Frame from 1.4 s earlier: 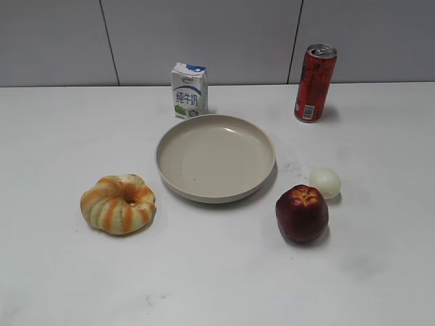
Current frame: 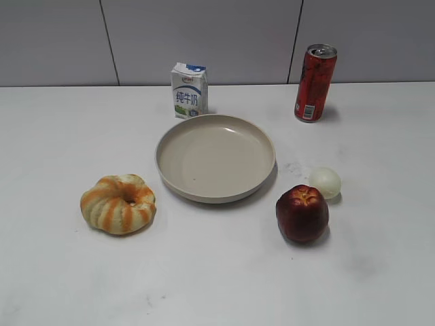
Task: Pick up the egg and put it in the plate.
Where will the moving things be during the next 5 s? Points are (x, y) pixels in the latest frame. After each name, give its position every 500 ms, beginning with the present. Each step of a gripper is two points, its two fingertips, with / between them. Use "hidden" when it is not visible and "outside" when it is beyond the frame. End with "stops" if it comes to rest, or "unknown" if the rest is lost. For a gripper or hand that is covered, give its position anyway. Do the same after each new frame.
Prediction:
white egg: (325, 183) (325, 183) (325, 183) (317, 160) (309, 138) (288, 109) (230, 125) (230, 151) (227, 152) stops
robot's right gripper: outside (357, 104)/(398, 110) (313, 163)/(349, 166) (307, 182)/(339, 185) (308, 185)/(332, 188) (267, 112)/(291, 114) (209, 134)/(231, 130) (204, 139)/(234, 133) (260, 54)/(298, 46) outside outside

